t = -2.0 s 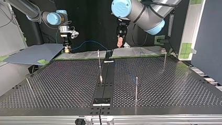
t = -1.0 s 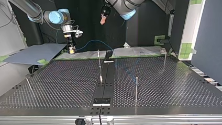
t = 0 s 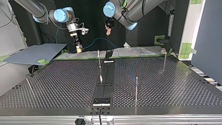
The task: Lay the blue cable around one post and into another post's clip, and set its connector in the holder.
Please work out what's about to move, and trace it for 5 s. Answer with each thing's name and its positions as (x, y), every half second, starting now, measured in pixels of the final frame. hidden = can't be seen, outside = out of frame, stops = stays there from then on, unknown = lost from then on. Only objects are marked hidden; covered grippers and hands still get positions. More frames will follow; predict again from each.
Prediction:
blue cable: (124, 64) (124, 64) (124, 65) (124, 65) (124, 66) (124, 67) (125, 68) stops
robot's left gripper: (108, 29) (104, 34) (102, 38) (101, 41) (102, 44) (102, 46) (104, 49) (105, 51) (107, 54) stops

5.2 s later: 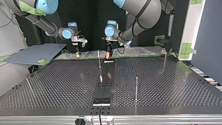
robot's left gripper: (108, 55) (106, 57) (106, 58) (107, 58) (107, 55) (107, 51) (101, 48) (100, 48) (99, 47) (100, 47) (102, 49)
robot's right gripper: (79, 54) (78, 55) (75, 59) (72, 59) stops

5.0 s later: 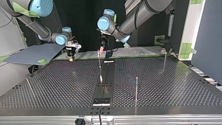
robot's left gripper: (102, 49) (109, 45) (117, 46) (121, 57) (134, 65) (143, 74) (139, 74) (137, 75) (136, 77) (139, 78) (140, 79)

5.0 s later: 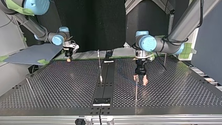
blue cable: (122, 69) (121, 69) (120, 69) (118, 68) (116, 68) (113, 67) (112, 66) stops
robot's right gripper: (70, 59) (70, 62) (69, 65) (62, 62) (56, 63) (39, 69) (34, 70) (34, 69) (29, 68) (27, 72) (29, 72)

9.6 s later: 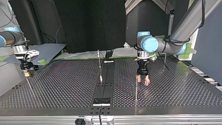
robot's left gripper: (142, 79) (140, 79) (140, 78) (140, 77) (144, 78) (141, 72) (143, 69) (147, 75) (140, 79) (138, 76) (138, 70)

